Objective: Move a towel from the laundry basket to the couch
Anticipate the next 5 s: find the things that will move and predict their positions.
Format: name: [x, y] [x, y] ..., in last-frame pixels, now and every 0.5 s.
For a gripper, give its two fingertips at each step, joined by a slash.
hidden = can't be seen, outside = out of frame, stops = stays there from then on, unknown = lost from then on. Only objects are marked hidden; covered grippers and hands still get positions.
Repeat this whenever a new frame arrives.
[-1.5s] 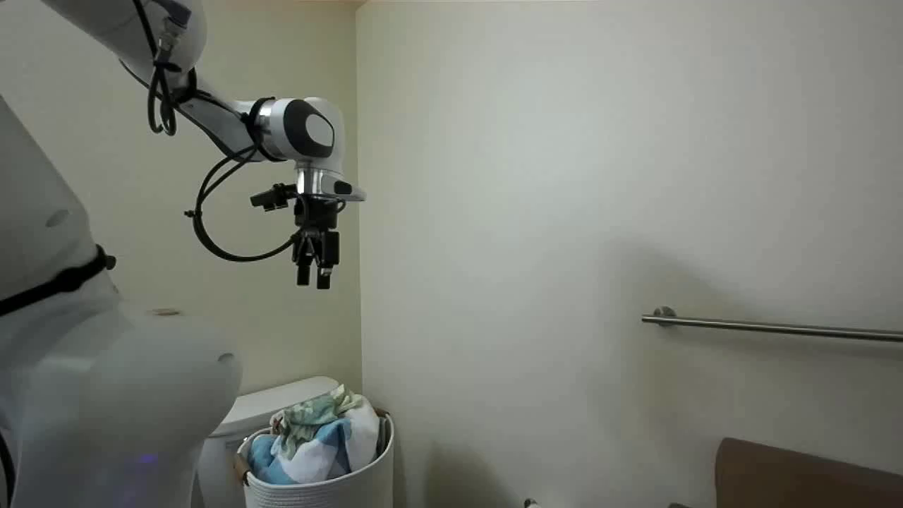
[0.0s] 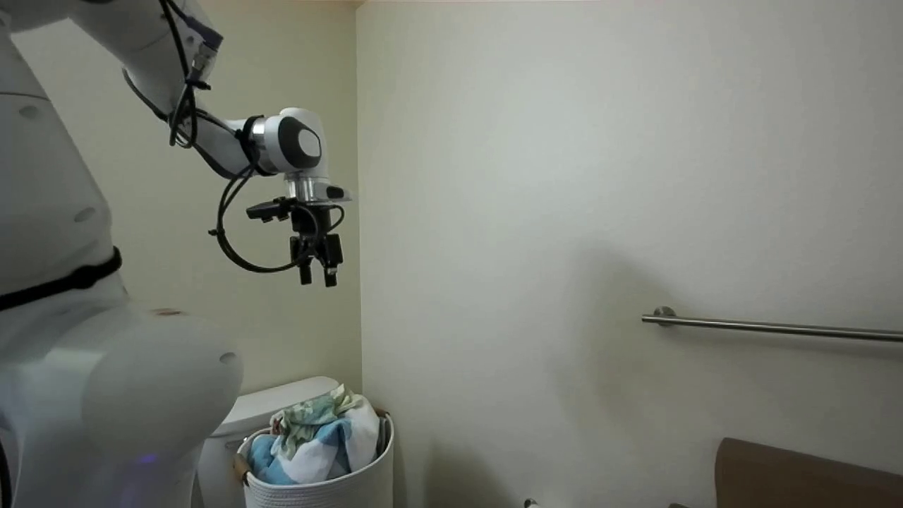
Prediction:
green patterned towel: [313, 416] [313, 416] [313, 416] [313, 416] [313, 416] [308, 416] [301, 409] [322, 393] [368, 366] [402, 346] [465, 353]
black two-finger gripper: [306, 284]/[332, 286] [304, 309]/[334, 311] [294, 351]/[326, 351] [288, 388]/[319, 387] [287, 409]/[311, 409] [292, 416]/[300, 416] [290, 406]/[297, 406] [317, 376]/[324, 376] [356, 339]/[363, 339] [382, 313]/[389, 313] [446, 320]/[454, 320]

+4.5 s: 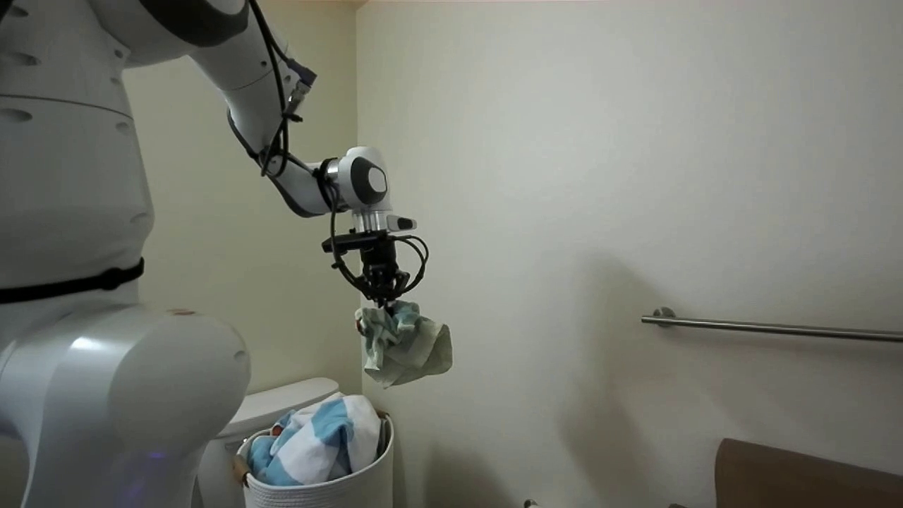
green patterned towel: [404, 344] [470, 354] [594, 367] [721, 395] [752, 404] [809, 422] [860, 454] [851, 471] hidden hidden hidden
black two-finger gripper: [384, 312]/[391, 312] [450, 321]/[458, 321] [563, 325]/[574, 326] [674, 337]/[686, 340] [705, 344]/[718, 347] [780, 366]/[793, 369] [859, 399]/[875, 404] [839, 396]/[865, 405] [796, 375]/[838, 382] [725, 353]/[776, 359] [559, 338]/[594, 338]

